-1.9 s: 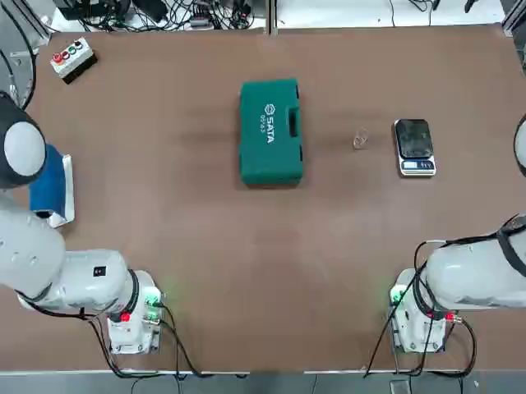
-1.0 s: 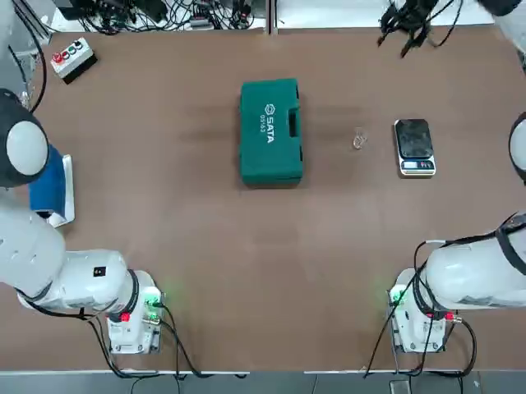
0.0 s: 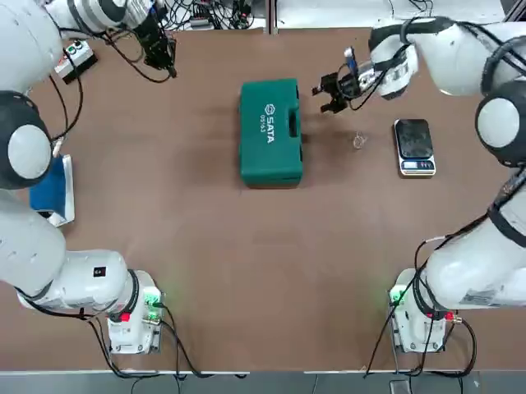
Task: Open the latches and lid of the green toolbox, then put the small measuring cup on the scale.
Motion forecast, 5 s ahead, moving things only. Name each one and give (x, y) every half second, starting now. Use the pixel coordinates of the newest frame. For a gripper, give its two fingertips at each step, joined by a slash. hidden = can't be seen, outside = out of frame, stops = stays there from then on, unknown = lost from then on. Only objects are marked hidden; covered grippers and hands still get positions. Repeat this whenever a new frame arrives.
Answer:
green toolbox: (270, 131) (270, 131) (270, 131) (270, 131) (270, 131) (270, 131) (269, 128) (269, 124) (268, 120) (267, 118) (266, 115)
left gripper: (175, 76)/(170, 70) (194, 87)/(191, 77) (201, 93)/(197, 82) (205, 102)/(201, 92) (207, 108)/(204, 98) (208, 108)/(205, 97) (208, 107)/(205, 96) stops
right gripper: (312, 94)/(321, 111) (304, 112)/(310, 128) (298, 114)/(302, 130) (296, 116)/(300, 130) (295, 119)/(299, 129) (295, 120)/(298, 126) (293, 115)/(295, 120) (288, 106)/(291, 111) (284, 97)/(286, 102) (277, 87)/(281, 94) (269, 77)/(276, 88)

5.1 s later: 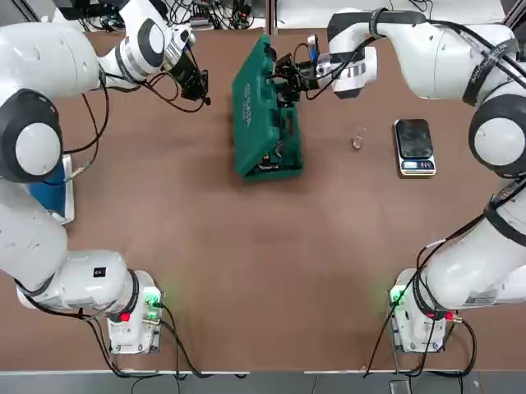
green toolbox: (266, 115) (265, 114) (264, 116) (254, 118) (252, 118) (250, 119) (248, 119) (245, 120) stops
left gripper: (210, 103)/(206, 93) (210, 103)/(206, 92) (210, 101)/(206, 90) (210, 97)/(206, 86) (208, 95)/(205, 85) (205, 96)/(202, 85) (200, 97)/(197, 87) (195, 99)/(192, 89) (192, 102)/(189, 91) (190, 104)/(187, 94) (187, 108)/(185, 98)
right gripper: (267, 76)/(275, 87) (256, 68)/(260, 85) (241, 68)/(245, 87) (233, 67)/(238, 86) (240, 50)/(248, 76) (266, 41)/(276, 66) (309, 44)/(324, 60) (363, 39)/(385, 46) (394, 29)/(421, 31) (407, 25)/(437, 24) (385, 60)/(411, 60)

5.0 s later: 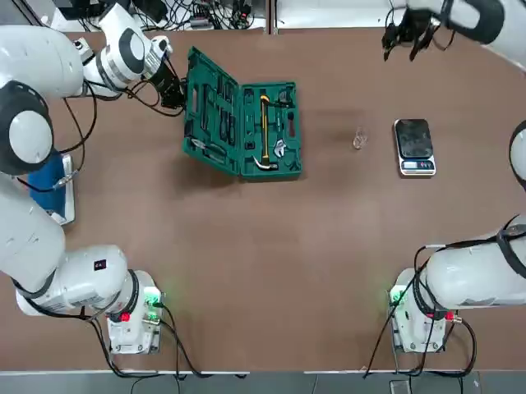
green toolbox: (242, 121) (240, 123) (240, 123) (239, 124) (240, 126) (241, 128) (242, 132) stops
small clear measuring cup: (360, 139) (360, 139) (360, 139) (360, 139) (360, 139) (360, 139) (360, 139) (359, 139) (359, 137) (361, 132) (380, 123)
left gripper: (187, 108)/(185, 98) (183, 108)/(182, 97) (183, 108)/(182, 97) (181, 109)/(179, 98) (181, 113)/(179, 103) (180, 120)/(178, 109) (179, 122)/(177, 112) (177, 111)/(173, 101) (161, 90)/(145, 90) (142, 62)/(117, 69) (122, 32)/(93, 37)
right gripper: (385, 60)/(411, 60) (367, 97)/(390, 99) (350, 115)/(372, 118) (345, 125)/(366, 127) (344, 132)/(362, 135) (346, 135)/(360, 137) (351, 137)/(358, 138) (353, 136)/(358, 137) (355, 134)/(359, 135) (358, 130)/(362, 131) (377, 120)/(382, 120)

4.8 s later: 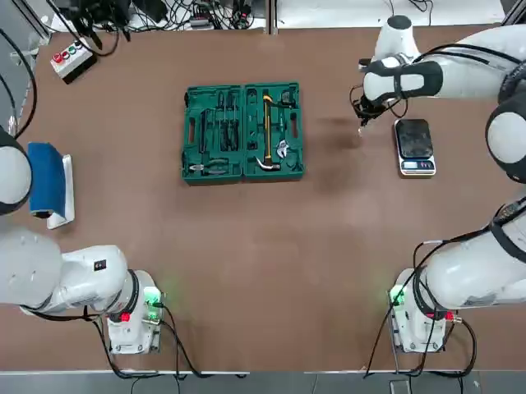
small clear measuring cup: (365, 127) (404, 117) (414, 130) (413, 136) stops
left gripper: (129, 40)/(100, 48) (111, 20)/(82, 22) (111, 20)/(84, 23) (111, 21)/(85, 26) (111, 23)/(87, 29) stops
right gripper: (362, 125)/(366, 126) (401, 112)/(405, 112) (411, 124)/(415, 125) (410, 130)/(414, 130) (410, 134)/(415, 135) (408, 133)/(417, 136) (409, 130)/(418, 134) (410, 127)/(419, 132) (412, 122)/(424, 125) (418, 114)/(436, 110) (421, 74)/(446, 70)

